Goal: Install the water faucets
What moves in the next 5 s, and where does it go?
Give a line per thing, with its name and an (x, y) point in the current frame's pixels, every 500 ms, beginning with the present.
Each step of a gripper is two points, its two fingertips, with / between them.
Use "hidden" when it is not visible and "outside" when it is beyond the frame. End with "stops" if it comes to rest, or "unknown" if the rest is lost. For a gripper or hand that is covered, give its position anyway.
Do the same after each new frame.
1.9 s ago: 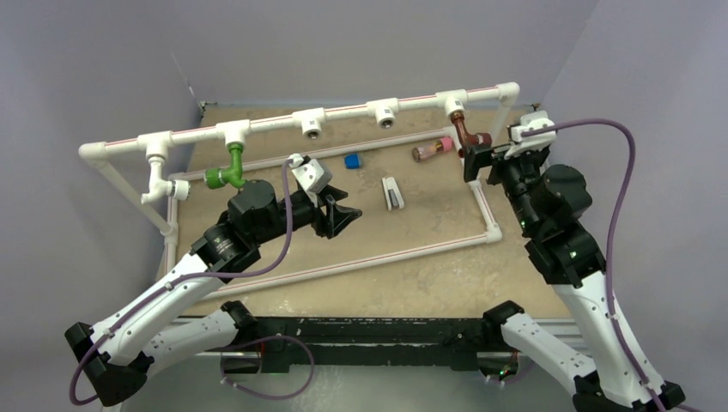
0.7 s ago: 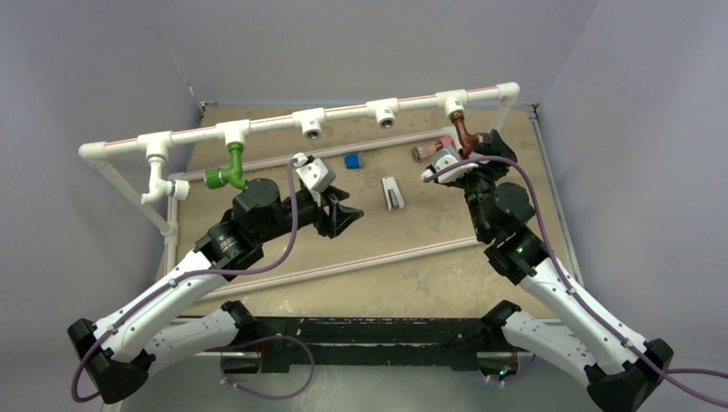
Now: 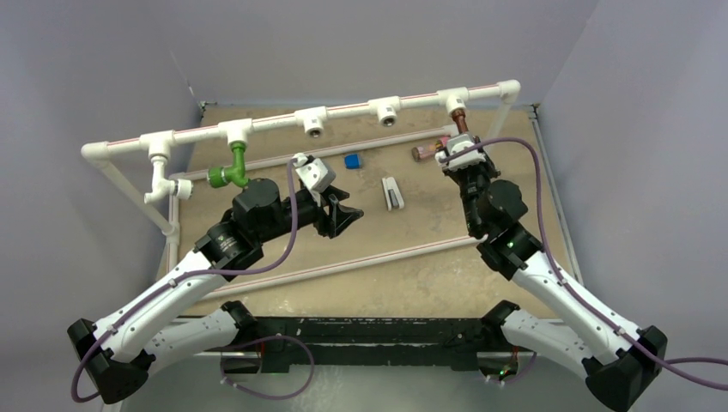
robot's right gripper: (465, 140)/(472, 137) (451, 142)/(459, 143) (448, 147)/(451, 150) (455, 137)/(449, 149) (456, 133)/(448, 147) (437, 141)/(448, 156) (435, 148)/(463, 150) (459, 152)/(502, 136) (456, 168)/(490, 139) (459, 148)/(486, 126) (458, 144)/(463, 140)

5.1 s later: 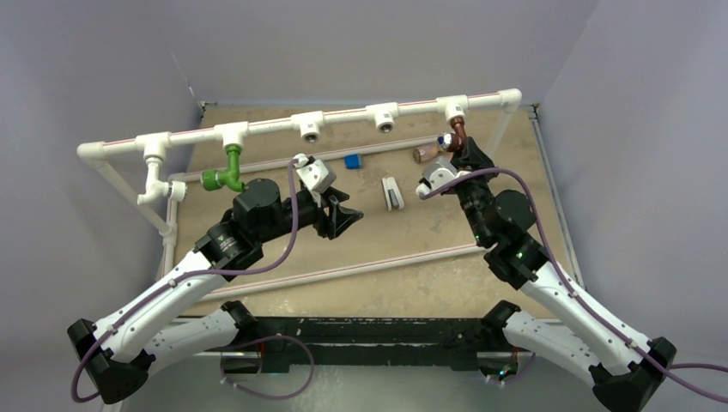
brown faucet: (457, 139) (460, 134) (470, 126) stops
green faucet: (224, 172) (224, 170) (230, 167) (236, 162) stops
white faucet: (159, 186) (158, 184) (164, 181) (171, 178) stops
robot's right gripper: (457, 144)/(463, 139) (451, 143)/(460, 140) (462, 128)/(468, 131) (465, 117)/(464, 121) (470, 111)/(464, 126) (477, 115)/(486, 133) (488, 112)/(525, 115) (452, 131)/(491, 110) (442, 152)/(472, 126) (458, 135)/(482, 119) (465, 127)/(479, 118)

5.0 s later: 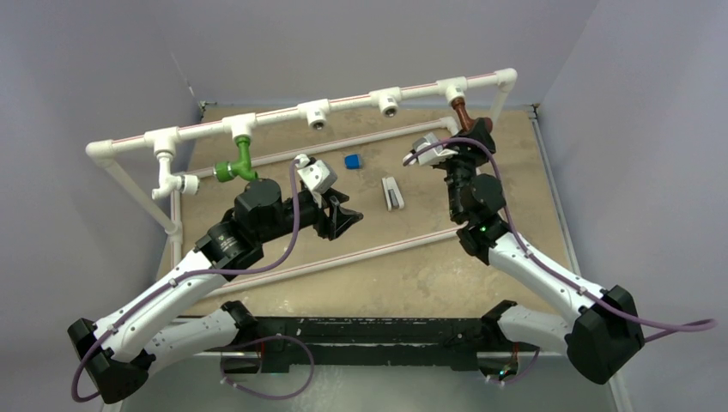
brown faucet: (470, 121) (469, 120) (461, 121) (455, 124) (454, 127) (456, 132) stops
robot's right gripper: (463, 128)/(478, 118) (469, 122)/(477, 119) (454, 126)/(463, 126) (449, 126)/(453, 130) (451, 123)/(449, 129) (457, 118)/(452, 135) (460, 131)/(465, 149) (468, 135)/(495, 148) (464, 146)/(506, 133) (455, 173)/(483, 140) (474, 163)/(492, 137)

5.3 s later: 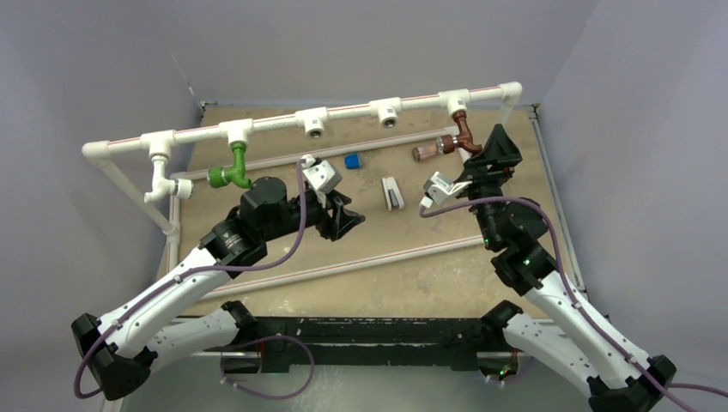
brown faucet: (460, 135) (460, 135) (460, 135) (458, 134) (463, 132) (468, 134) (471, 122) stops
robot's right gripper: (475, 148)/(493, 126) (465, 140)/(478, 122) (464, 137)/(472, 125) (461, 135)/(467, 130) (448, 137)/(457, 136) (449, 135)/(452, 138) (458, 118)/(456, 123) (460, 110)/(452, 122) (455, 118)/(451, 136) (445, 140)/(463, 149) (463, 134)/(501, 125)

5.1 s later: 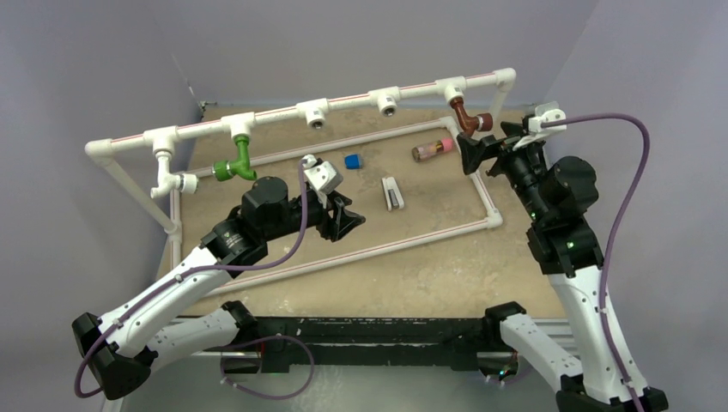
robot's right gripper: (460, 135)/(499, 123) (440, 143)/(477, 117) (456, 146)/(485, 122) (472, 128)/(491, 115) (476, 125)/(479, 123) (465, 129)/(470, 127) (437, 127)/(437, 127) (448, 122)/(470, 124) (458, 130)/(501, 120) (448, 134)/(483, 115) (457, 119)/(484, 106)

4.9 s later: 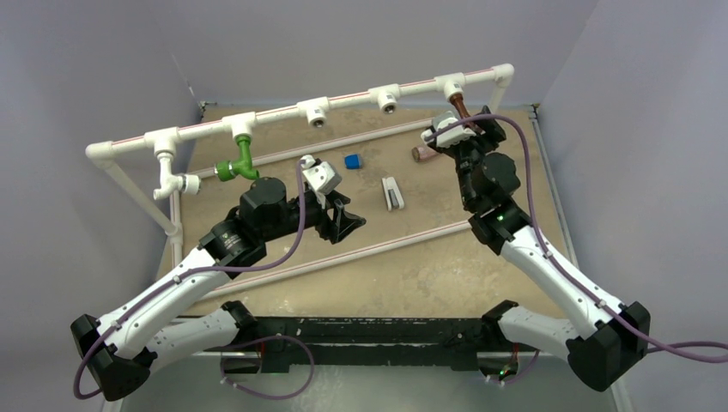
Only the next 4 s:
robot's right gripper: (455, 120)/(483, 106) (462, 115)/(469, 112) (458, 116)/(466, 113) (458, 116)/(468, 114) (460, 112)/(470, 110) (458, 105)/(478, 102) (458, 115)/(498, 112) (434, 171)/(464, 175) (449, 186)/(476, 198)

